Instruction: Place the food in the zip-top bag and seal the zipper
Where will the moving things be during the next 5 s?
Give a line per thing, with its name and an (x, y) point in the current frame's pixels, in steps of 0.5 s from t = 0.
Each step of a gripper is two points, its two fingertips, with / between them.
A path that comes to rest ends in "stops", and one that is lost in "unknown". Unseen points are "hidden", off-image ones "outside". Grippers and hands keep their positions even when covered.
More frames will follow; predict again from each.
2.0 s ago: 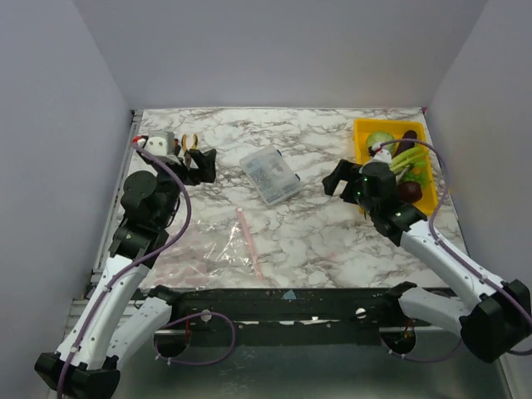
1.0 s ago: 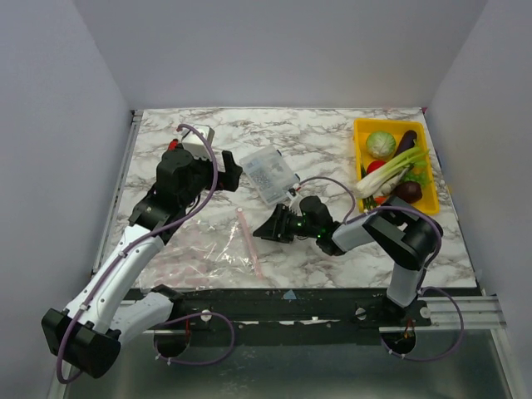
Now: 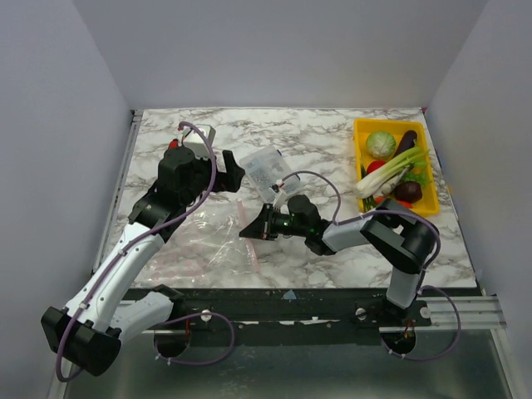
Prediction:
clear zip-top bag with pink zipper: (200, 247) (195, 248) (195, 247) (195, 247) (196, 246) (196, 244) (196, 241) (195, 239) (193, 229) (198, 217) (208, 204)
robot's left gripper: (216, 166)/(244, 170) (211, 201)/(230, 201) (216, 216)/(232, 216) (220, 216)/(233, 216) (221, 215)/(234, 215) (229, 215)/(229, 215) (222, 208)/(222, 208) (225, 205)/(225, 205) (211, 191)/(223, 193) (207, 183)/(214, 184) (211, 167)/(211, 167)
robot's right gripper: (240, 235)/(240, 235) (226, 238)/(226, 238) (228, 236)/(228, 236) (229, 237)/(229, 237) (227, 236)/(227, 236) (225, 237)/(229, 234) (237, 227)/(258, 220) (230, 220)/(245, 217) (220, 194)/(220, 194) (220, 190)/(220, 190) (248, 181)/(248, 181)

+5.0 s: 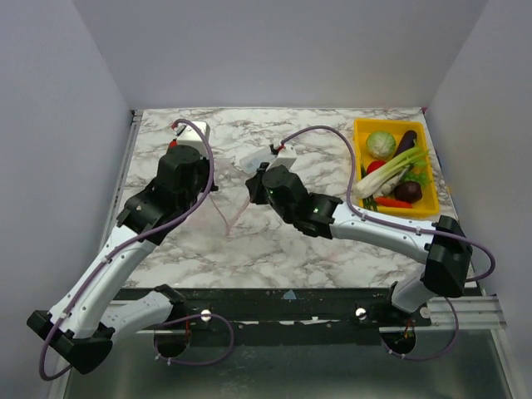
celery stalk: (391, 172) (391, 172) (391, 172) (391, 172) (391, 172) (393, 171) (398, 169) (407, 176) stops
robot's left gripper: (211, 166)/(212, 166) (220, 161)/(221, 161) (231, 176)/(232, 176) (237, 179)/(238, 179) (239, 180)/(240, 180) stops
robot's right gripper: (248, 181)/(248, 181) (240, 188)/(251, 186) (268, 185)/(296, 182) (368, 165)/(393, 179) (358, 177)/(381, 192) (368, 177)/(377, 183) (386, 175)/(387, 176) (388, 188)/(402, 192) (373, 168)/(389, 172) (368, 169)/(377, 172) (362, 175)/(370, 179)

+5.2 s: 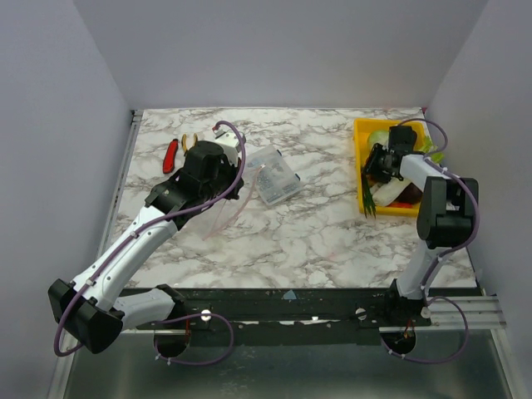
clear zip-top bag with pink zipper: (208, 205) (208, 205) (208, 205) (208, 205) (208, 205) (203, 206) (206, 206) (212, 205) (219, 204) (225, 202) (226, 202)
green onion bunch: (366, 184) (364, 178) (362, 172) (329, 195) (296, 217) (274, 237) (260, 236) (247, 218) (241, 213) (237, 211) (223, 214)
robot's left gripper: (243, 182)/(243, 182) (243, 182)/(243, 182) (243, 182)/(244, 182) (244, 183)/(245, 183) (241, 180)/(242, 180) (227, 176)/(227, 176) (226, 175)/(227, 175) (236, 176)/(236, 176) stops
robot's right gripper: (360, 174)/(370, 178) (359, 175)/(361, 177) (360, 163)/(361, 163) (361, 159)/(362, 159) (291, 199)/(292, 200) (264, 224)/(265, 225) (250, 224)/(250, 225) (246, 204)/(246, 205) (236, 198)/(236, 198) (230, 193)/(240, 195) (235, 214)/(248, 213)

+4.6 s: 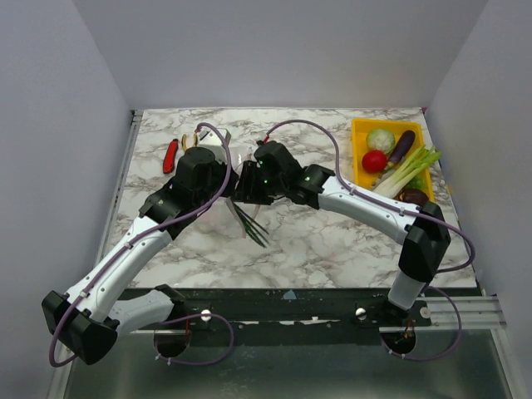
clear zip-top bag with pink zipper: (226, 202) (226, 202) (224, 202) (225, 205) (226, 207) (226, 210) stops
green onion bunch: (236, 211) (219, 215) (214, 215) (219, 214) (225, 212) (228, 212) (224, 218) (225, 219) (227, 219) stops
robot's left gripper: (237, 175)/(237, 175) (238, 177)/(238, 177) (238, 178)/(238, 178) (240, 184)/(240, 184) (239, 202)/(239, 202) (249, 206)/(249, 206) (244, 198)/(244, 198) (243, 183)/(243, 183) (240, 190)/(240, 190) stops
robot's right gripper: (231, 199)/(243, 201) (237, 217)/(250, 217) (231, 228)/(240, 227) (234, 236)/(234, 236) (246, 228)/(246, 228) (243, 217)/(246, 217) (241, 215)/(254, 215) (314, 176)/(339, 184) (382, 172)/(404, 190) (380, 178)/(399, 195) (381, 179)/(398, 197)

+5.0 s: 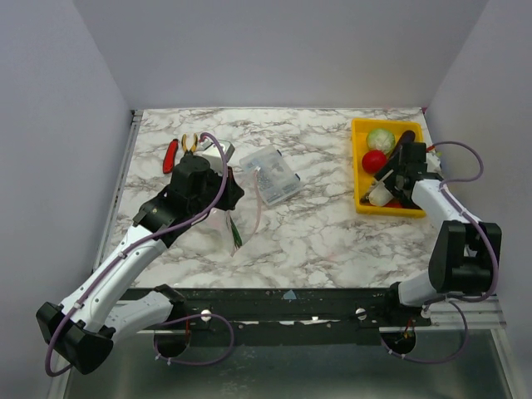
celery stalk: (402, 176) (403, 173) (414, 166) (414, 171) (407, 177) (406, 178) (408, 177) (408, 177) (408, 176) (394, 175) (329, 188)
robot's right gripper: (381, 179)/(398, 197) (384, 183)/(386, 190) (394, 170)/(394, 171) (400, 170)/(399, 172) (373, 144)/(371, 166) (366, 160)/(393, 159) (382, 178)/(405, 162) (371, 181)/(390, 165) (379, 169)/(383, 167) (371, 154)/(377, 152) (322, 167)/(325, 168)

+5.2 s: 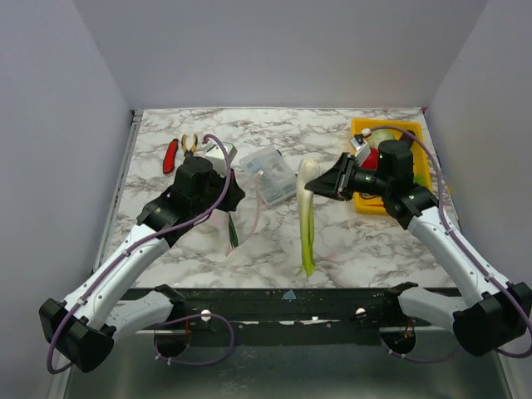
clear zip-top bag with pink zipper: (227, 213) (233, 210) (233, 211) (232, 209) (233, 210) (234, 211) (235, 213) (235, 213) (235, 213) (239, 209) (242, 206)
celery stalk: (307, 213) (263, 264) (256, 259) (250, 251) (249, 248) (252, 249) (254, 249) (255, 249) (257, 249) (255, 232) (253, 219)
robot's left gripper: (244, 193)/(244, 193) (248, 194)/(248, 194) (248, 197)/(248, 197) (247, 195)/(248, 195) (247, 192)/(247, 192) (252, 201)/(252, 201) (252, 207)/(253, 207) (252, 207)/(253, 207) (253, 207)/(253, 207) (251, 196)/(251, 197) (250, 194)/(250, 194)
robot's right gripper: (307, 187)/(308, 189) (256, 225)/(258, 228) (251, 225)/(253, 229) (251, 215)/(253, 219) (243, 196)/(249, 204) (248, 206)/(261, 214) (250, 244)/(271, 240) (244, 262)/(267, 253) (256, 256)/(261, 254) (256, 238)/(256, 238) (247, 213)/(247, 213)

